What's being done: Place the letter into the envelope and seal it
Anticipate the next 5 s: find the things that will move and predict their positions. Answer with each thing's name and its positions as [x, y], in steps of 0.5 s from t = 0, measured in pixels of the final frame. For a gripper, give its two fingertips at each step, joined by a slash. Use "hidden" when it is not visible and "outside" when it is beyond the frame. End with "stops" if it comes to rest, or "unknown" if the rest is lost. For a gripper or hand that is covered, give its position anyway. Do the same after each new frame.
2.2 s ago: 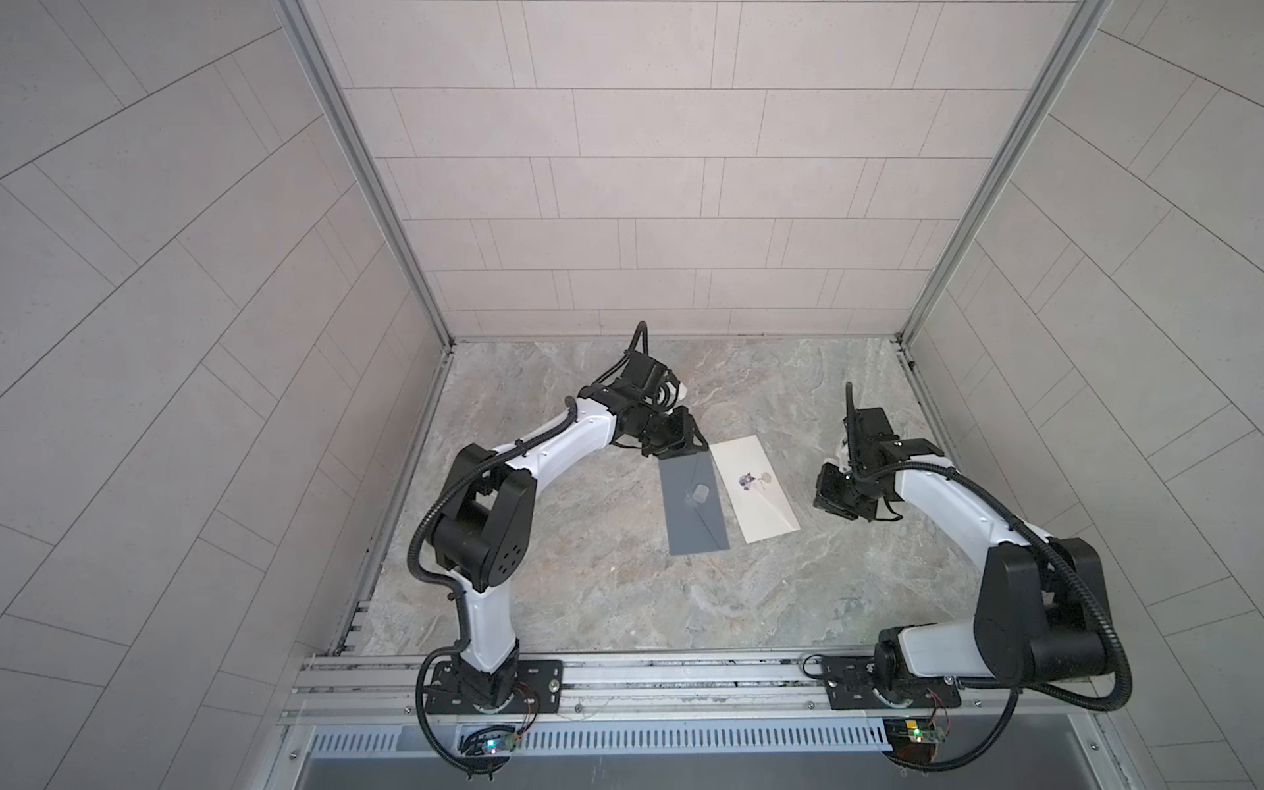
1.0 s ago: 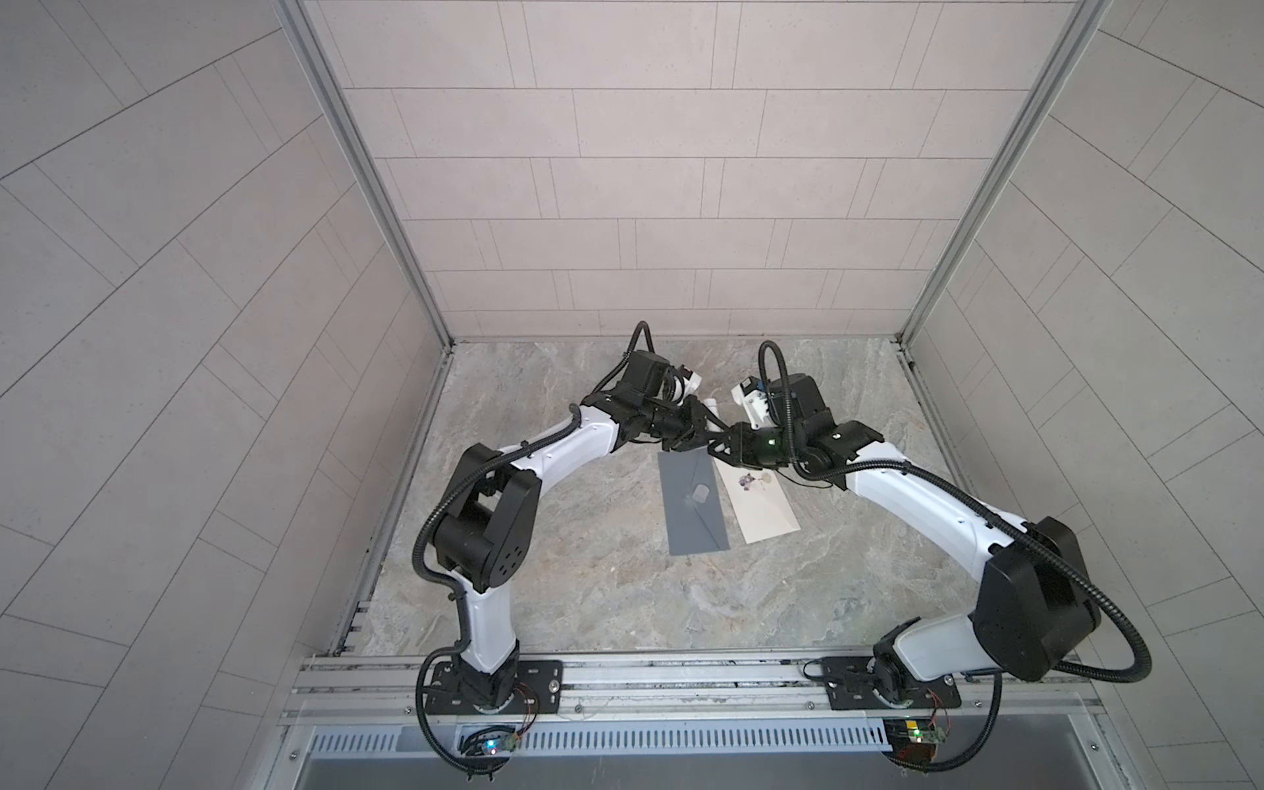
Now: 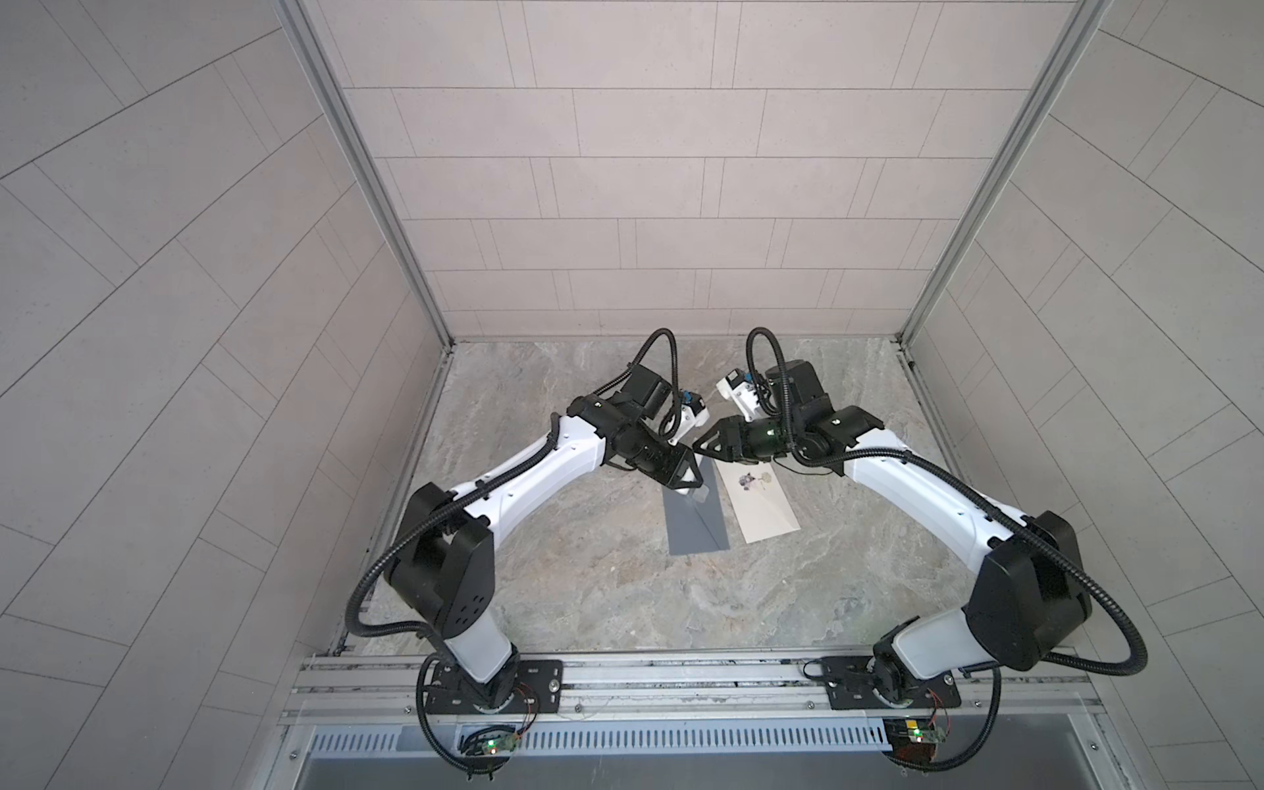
white glue stick: [693, 470] [695, 466] [709, 448] [707, 447] [707, 436] [701, 416] [688, 419] [684, 448] stops
left gripper: [703, 482]/[691, 488] [705, 480]/[693, 486] [715, 450]/[705, 458] [718, 447]/[708, 455] [719, 433]/[710, 441] [711, 414]/[704, 421] [696, 423]/[688, 430] [692, 455]/[682, 463] [692, 459]/[682, 466] [694, 461]/[684, 469] [700, 449]/[692, 457]
right gripper: [693, 448]/[699, 440] [689, 442]/[697, 434] [715, 425]/[721, 417] [712, 421]/[718, 413] [712, 408]/[718, 400] [714, 412]/[720, 405] [717, 425]/[722, 419] [704, 421]/[709, 414] [684, 427]/[691, 419] [684, 428]/[692, 420] [693, 417]/[700, 409]

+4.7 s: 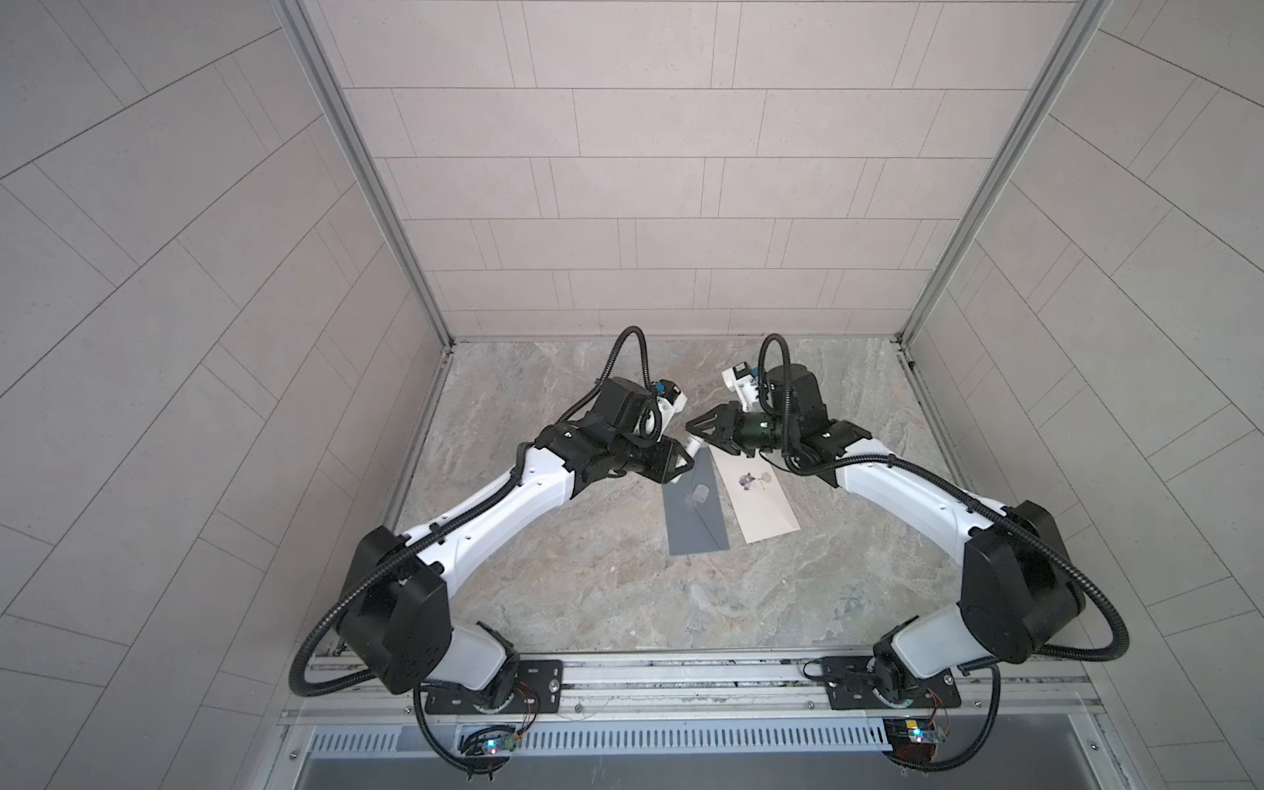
left gripper: [695, 462]/[685, 470] [703, 443]/[695, 451] [705, 456]/[697, 462] [699, 454]/[689, 462] [689, 444]/[679, 452] [689, 442]/[679, 450] [692, 438]/[682, 445] [702, 437]/[694, 443] stops
right gripper: [685, 429]/[693, 421] [698, 412]/[704, 404] [705, 424]/[711, 418] [707, 407]/[713, 401] [693, 421]/[701, 413] [685, 417]/[693, 409] [688, 408]/[696, 402] [701, 407]/[709, 399] [712, 423]/[718, 415] [705, 417]/[711, 409] [715, 441]/[722, 438]

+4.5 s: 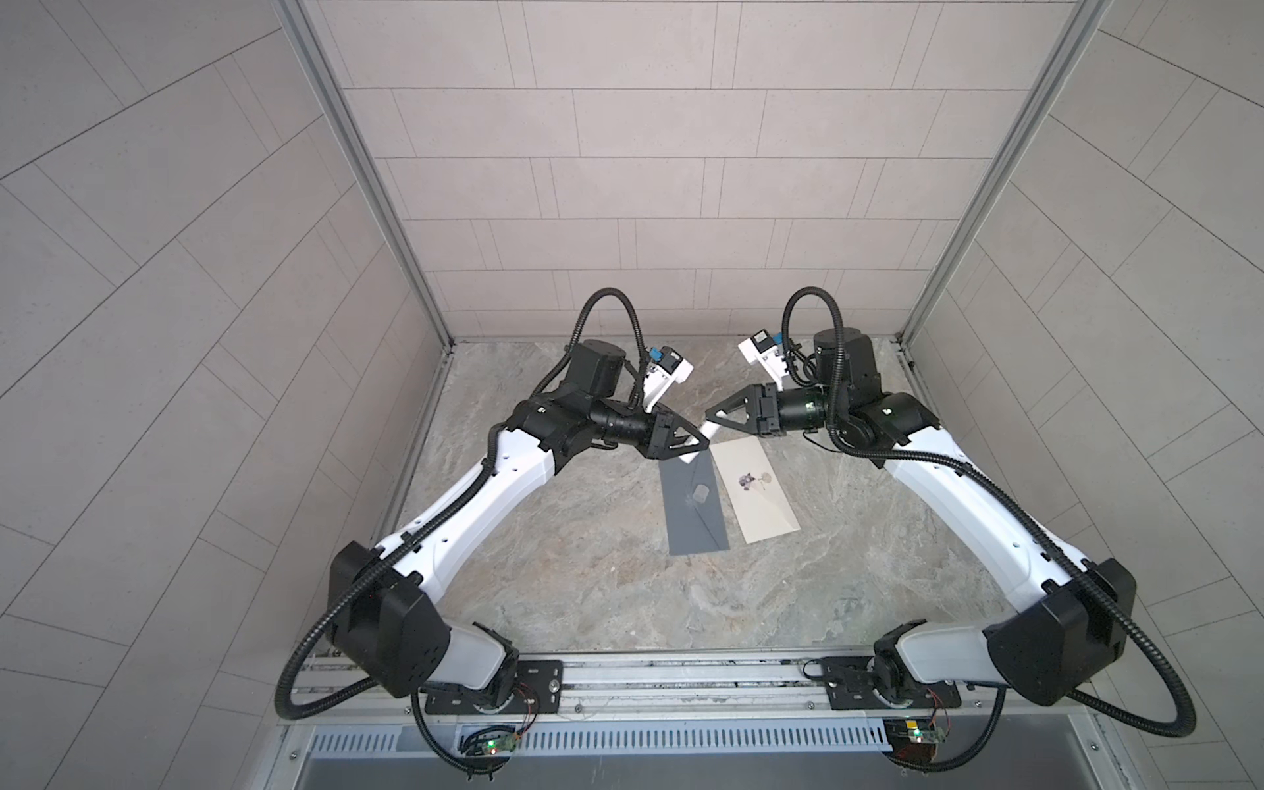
white glue stick: [699, 440] [711, 462] [723, 484] [731, 503] [722, 509] [717, 505] [714, 494] stops
left gripper: [709, 442]/[701, 450] [705, 445]/[696, 452] [701, 447]/[691, 453] [698, 452]/[688, 457] [705, 468]/[695, 472] [704, 480]/[694, 483] [699, 490]/[689, 492] [690, 500]/[680, 501] [677, 510]/[668, 510] [681, 519]/[671, 519] [673, 506]/[664, 507]
right gripper: [705, 417]/[711, 409] [715, 441]/[722, 438] [725, 465]/[734, 467] [731, 485]/[741, 491] [722, 491]/[732, 497] [718, 487]/[728, 494] [716, 476]/[726, 484] stops

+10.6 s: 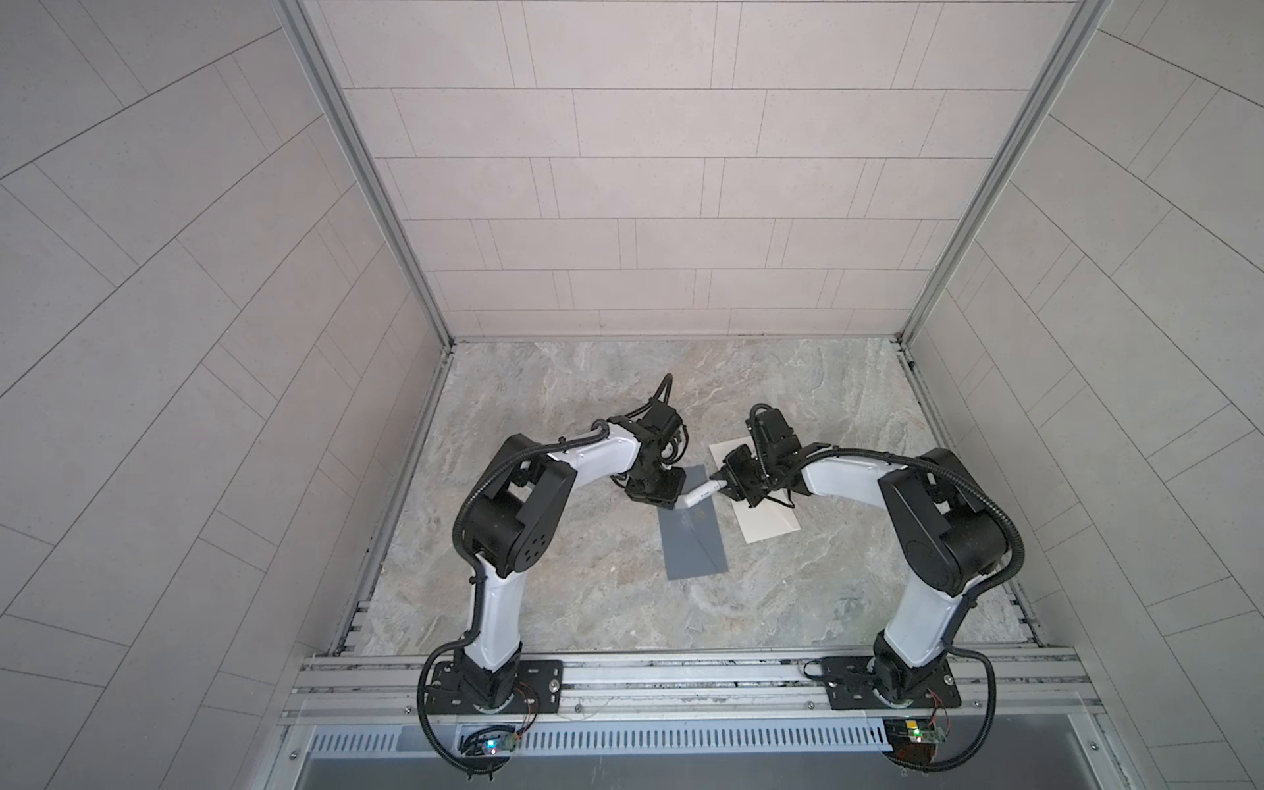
grey envelope: [691, 523] [693, 524] [696, 527] [699, 531] [699, 531] [707, 529] [713, 519] stops
white glue stick: [703, 492] [706, 494] [709, 496] [708, 497] [705, 494] [695, 486] [699, 478] [722, 485] [749, 504] [755, 513] [756, 517]
left gripper: [675, 506]/[666, 506] [678, 508]/[668, 508] [680, 510]/[670, 510] [681, 514]/[671, 514] [679, 515]/[670, 515] [687, 513]/[677, 513] [693, 490]/[683, 494] [652, 473]/[642, 479] [610, 474]/[598, 480] [571, 471]/[556, 480] [543, 446]/[519, 452]
right gripper: [709, 478]/[719, 490] [713, 481]/[722, 493] [717, 484]/[725, 497] [718, 485]/[724, 499] [713, 482]/[721, 498] [701, 476]/[709, 492] [705, 468]/[713, 482] [734, 472]/[743, 492] [762, 486]/[774, 513] [803, 446]/[817, 466] [849, 470]/[869, 480]

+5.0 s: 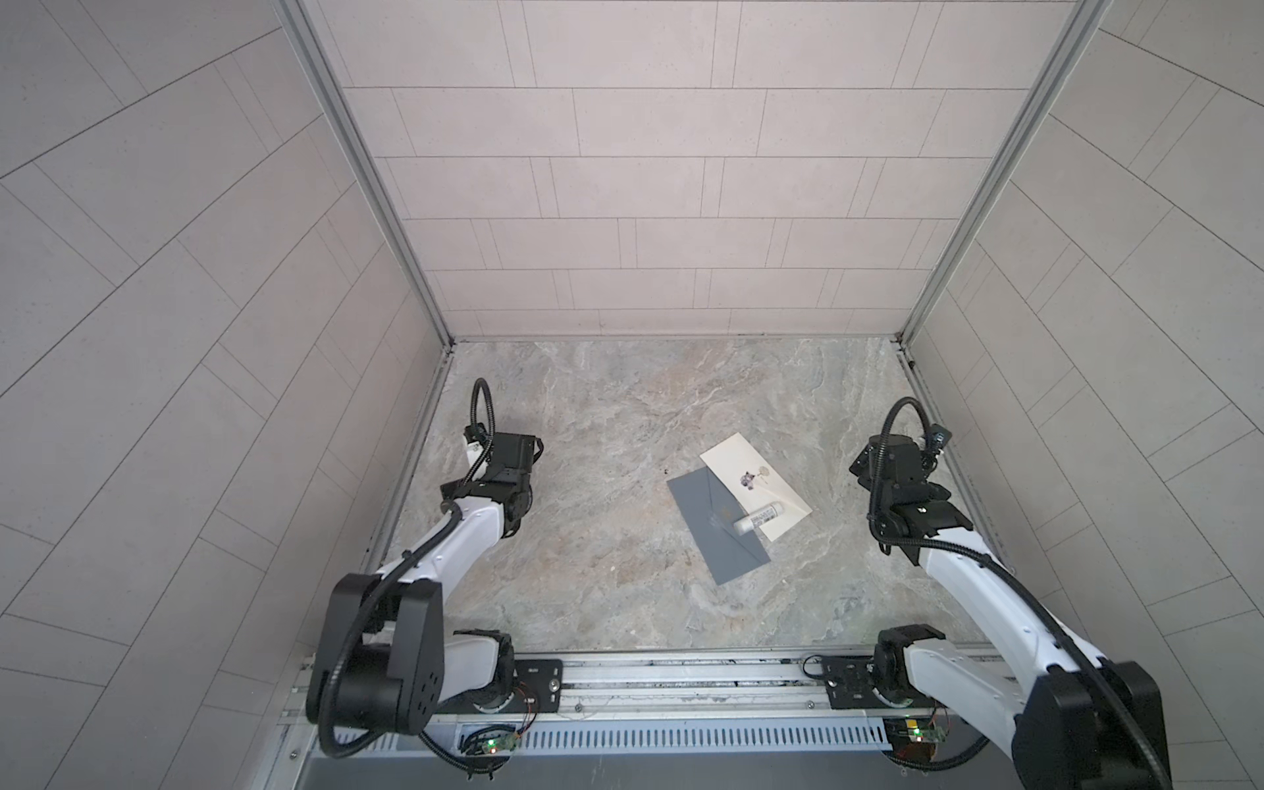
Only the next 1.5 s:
left gripper: [543, 446]/[519, 452] [547, 454]/[468, 470] [547, 446]/[472, 460] [549, 444]/[474, 458]
right gripper: [849, 470]/[869, 480] [818, 456]/[895, 464] [814, 448]/[893, 456] [814, 444]/[895, 452]

